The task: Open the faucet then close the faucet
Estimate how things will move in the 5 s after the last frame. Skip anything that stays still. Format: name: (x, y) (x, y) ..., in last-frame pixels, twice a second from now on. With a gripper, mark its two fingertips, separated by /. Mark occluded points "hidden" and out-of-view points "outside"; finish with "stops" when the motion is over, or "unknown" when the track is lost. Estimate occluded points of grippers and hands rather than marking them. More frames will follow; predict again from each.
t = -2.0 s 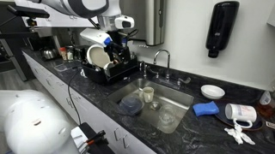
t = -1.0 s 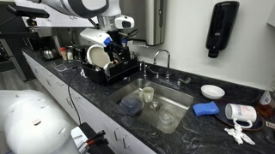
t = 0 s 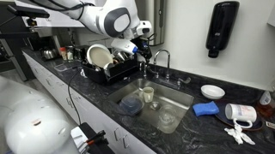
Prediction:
gripper: (148, 62)/(137, 58) (158, 60)/(147, 57) (160, 63)/(149, 59) (163, 65)/(155, 63) (162, 64)/(159, 63) (158, 61)/(158, 61) (157, 61)/(156, 61) (157, 61)/(157, 61) (163, 64)/(163, 64) (169, 69)/(164, 69) (179, 73)/(166, 75)

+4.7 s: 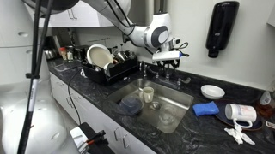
gripper: (174, 71)/(166, 72) (179, 72)/(165, 75) (180, 73)/(166, 76) (192, 74)/(180, 79) (194, 74)/(184, 80) (195, 75)/(185, 80) (192, 76)/(183, 81) (190, 80)/(184, 82) (188, 81)/(187, 81) stops

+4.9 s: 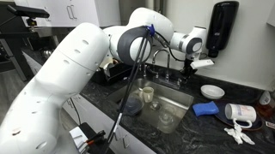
gripper: (186, 81)/(185, 81) (186, 81)/(185, 81) (184, 81)/(183, 81) (184, 81)/(183, 81) (180, 80)/(178, 80) (176, 72)/(168, 74) (180, 66)/(169, 68) (178, 68)/(166, 69) (178, 68)/(166, 69) (176, 72)/(166, 72) (174, 75)/(172, 75)

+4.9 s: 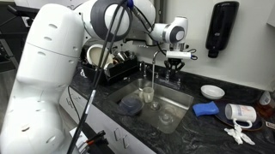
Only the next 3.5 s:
gripper: (175, 75)/(171, 75) (175, 80)/(174, 80) (184, 82)/(184, 82) (191, 83)/(191, 83) (191, 84)/(191, 84) (192, 83)/(192, 83) (188, 82)/(188, 82) (173, 75)/(173, 75)

